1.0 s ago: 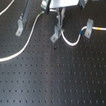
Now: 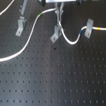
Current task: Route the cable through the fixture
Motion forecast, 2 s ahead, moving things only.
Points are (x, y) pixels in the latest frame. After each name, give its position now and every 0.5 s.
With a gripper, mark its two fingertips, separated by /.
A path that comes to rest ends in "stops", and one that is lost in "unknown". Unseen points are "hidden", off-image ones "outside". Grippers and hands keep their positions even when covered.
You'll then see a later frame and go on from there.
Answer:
white cable with colored bands: (59, 18) (58, 17) (58, 16) (58, 16) (56, 17)
robot gripper: (58, 22)/(61, 22) (57, 21)/(60, 21) (57, 20)/(60, 20) (57, 20)/(59, 20) (55, 21)/(57, 21)

